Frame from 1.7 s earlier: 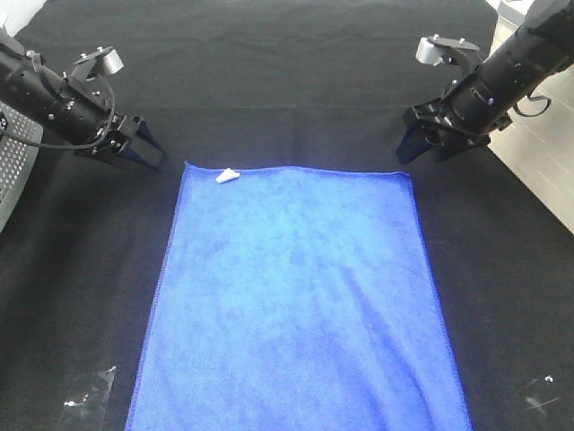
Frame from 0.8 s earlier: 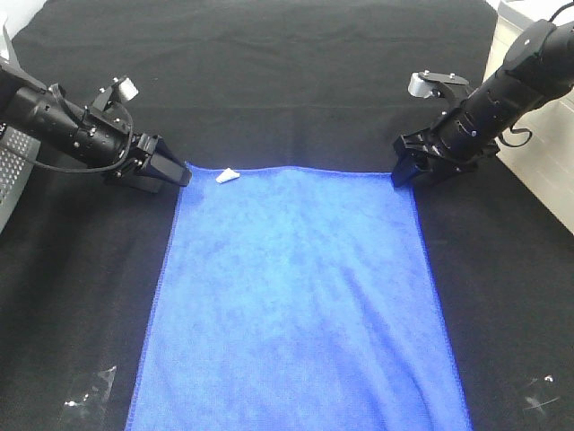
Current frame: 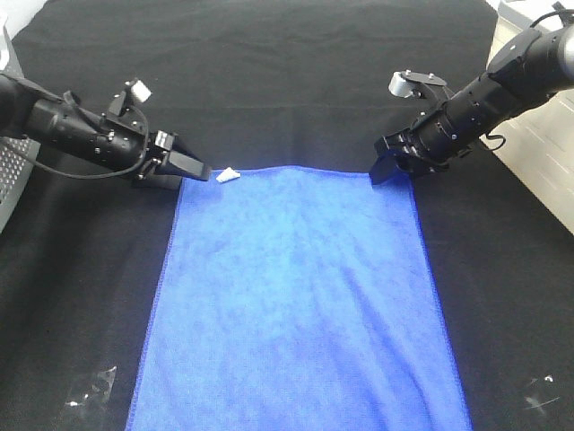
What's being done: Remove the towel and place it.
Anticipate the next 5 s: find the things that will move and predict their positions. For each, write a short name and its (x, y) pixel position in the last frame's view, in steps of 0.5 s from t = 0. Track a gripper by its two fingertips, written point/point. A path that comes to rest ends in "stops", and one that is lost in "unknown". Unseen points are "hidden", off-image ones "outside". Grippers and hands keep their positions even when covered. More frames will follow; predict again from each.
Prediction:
blue towel: (298, 311) (299, 311) (299, 312) (296, 301) (292, 290) (288, 287) stops
left gripper: (209, 173)/(182, 186) (213, 182)/(205, 190) (211, 184)/(207, 191) (206, 152)/(203, 161) (204, 116)/(199, 127) (205, 109)/(201, 118) (209, 108)/(206, 115) (219, 114)/(216, 122) (221, 114)/(217, 120) (212, 109)/(208, 116) (208, 94)/(202, 104)
right gripper: (373, 182)/(405, 178) (386, 185)/(398, 183) (388, 185)/(396, 184) (388, 159)/(396, 161) (380, 133)/(387, 137) (365, 125)/(371, 130) (359, 116)/(363, 122) (360, 120)/(364, 127) (361, 122)/(366, 129) (366, 119)/(370, 125) (369, 102)/(377, 110)

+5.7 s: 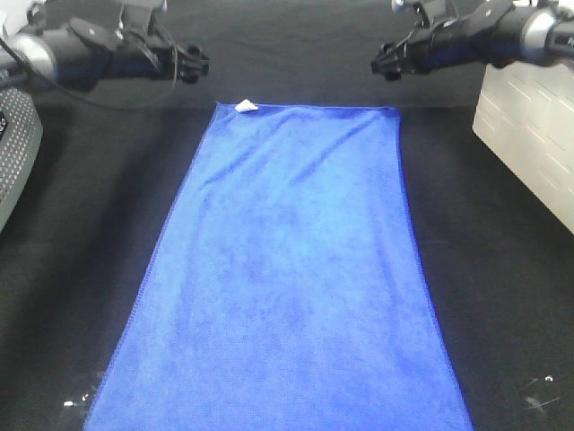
left gripper: (208, 63)/(198, 77) (174, 45)/(169, 62) (132, 64)/(83, 58) outside outside outside outside outside outside outside outside
right gripper: (373, 66)/(388, 78) outside (383, 25)/(427, 24) (438, 24)/(490, 20) outside outside outside outside outside outside outside

